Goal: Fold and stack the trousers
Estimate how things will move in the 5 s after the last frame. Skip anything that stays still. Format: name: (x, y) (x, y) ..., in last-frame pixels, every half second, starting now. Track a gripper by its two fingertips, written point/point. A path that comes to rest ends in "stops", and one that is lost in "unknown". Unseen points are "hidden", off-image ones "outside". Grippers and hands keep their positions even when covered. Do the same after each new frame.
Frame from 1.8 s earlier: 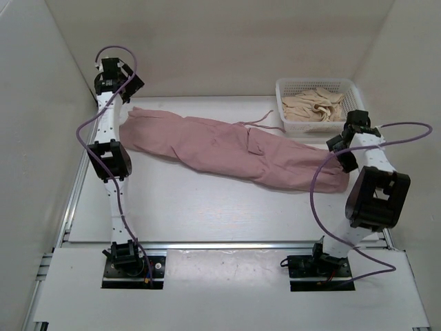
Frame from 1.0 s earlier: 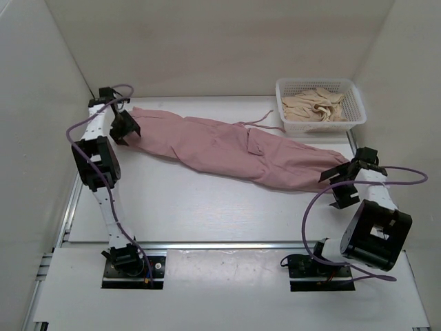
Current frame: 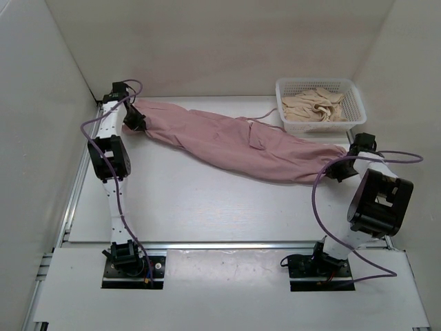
pink trousers: (233, 143) (234, 158) (230, 183) (230, 183) (230, 183) (229, 182) (240, 185) (252, 188) stops
robot's left gripper: (144, 130)/(144, 130) (128, 142)/(128, 142) (102, 174)/(116, 160) (101, 178)/(115, 163) (111, 168)/(112, 168) (108, 136)/(108, 136) (203, 153)/(219, 154) (213, 163)/(232, 166) (216, 176)/(232, 182) (220, 174)/(220, 174) (219, 159)/(219, 159)
robot's right gripper: (326, 174)/(326, 174) (333, 177)/(333, 177) (330, 183)/(342, 205) (326, 175)/(338, 197) (326, 175)/(338, 197) (329, 171)/(340, 194) (330, 167)/(341, 190) (327, 169)/(338, 192) stops

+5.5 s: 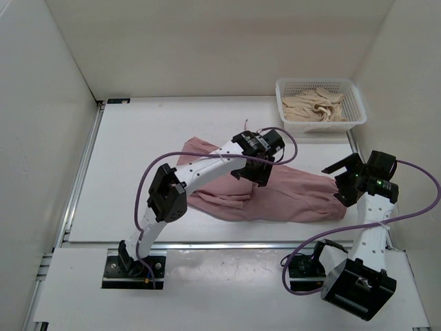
pink trousers: (254, 187) (252, 186) (252, 186) (241, 183) (211, 169) (226, 168) (236, 182) (237, 188) (235, 180) (233, 169) (235, 172)
robot's left gripper: (239, 178)/(258, 184) (166, 144)/(186, 140) (172, 172)/(189, 169) (169, 166)/(169, 166) (164, 126)/(164, 126) (224, 131)/(224, 131) (236, 155)/(260, 156) (185, 153)/(206, 149) (193, 178)/(193, 178) (184, 175)/(192, 174) (190, 153)/(191, 153)
robot's right gripper: (324, 171)/(335, 193) (324, 171)/(335, 193) (324, 171)/(335, 193) (321, 170)/(333, 192) (314, 171)/(328, 190) (315, 169)/(329, 188) (312, 168)/(326, 187) (283, 188)/(299, 202) (271, 188)/(271, 188) (264, 145)/(271, 147) (277, 142)/(294, 148)

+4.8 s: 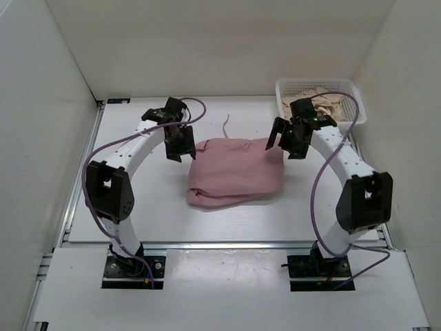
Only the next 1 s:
robot's left gripper: (182, 161)/(195, 158) (201, 152)/(201, 152) (197, 168)/(197, 168)
robot's right gripper: (267, 148)/(288, 157) (274, 143)/(274, 143) (270, 166)/(271, 166)

